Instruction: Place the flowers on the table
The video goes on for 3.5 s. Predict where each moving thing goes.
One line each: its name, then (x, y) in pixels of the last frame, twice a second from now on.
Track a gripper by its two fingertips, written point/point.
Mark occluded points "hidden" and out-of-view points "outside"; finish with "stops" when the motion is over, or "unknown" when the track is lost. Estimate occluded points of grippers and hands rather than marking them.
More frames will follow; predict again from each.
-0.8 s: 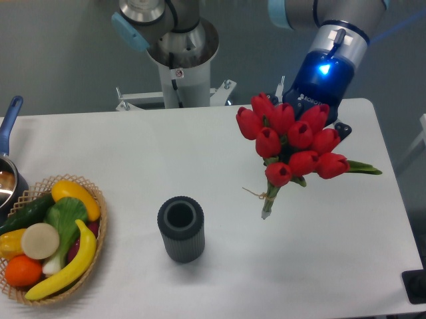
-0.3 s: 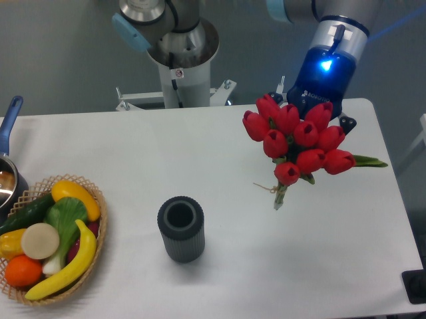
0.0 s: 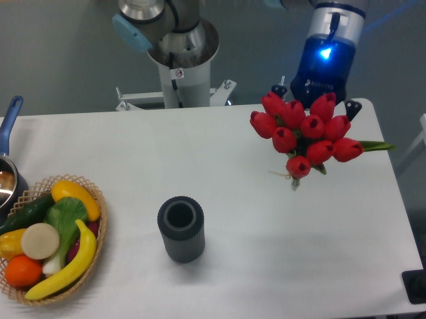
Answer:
red tulip bouquet: (309, 136) (321, 136) (308, 161) (304, 175) (300, 190) (291, 208) (285, 214) (284, 214)
gripper: (318, 165)/(294, 160) (331, 149)/(308, 147) (321, 161)/(302, 158) (317, 169)/(300, 165) (315, 180)/(299, 175) (309, 192)/(293, 186) (321, 193)/(287, 182) (349, 160)/(309, 154)

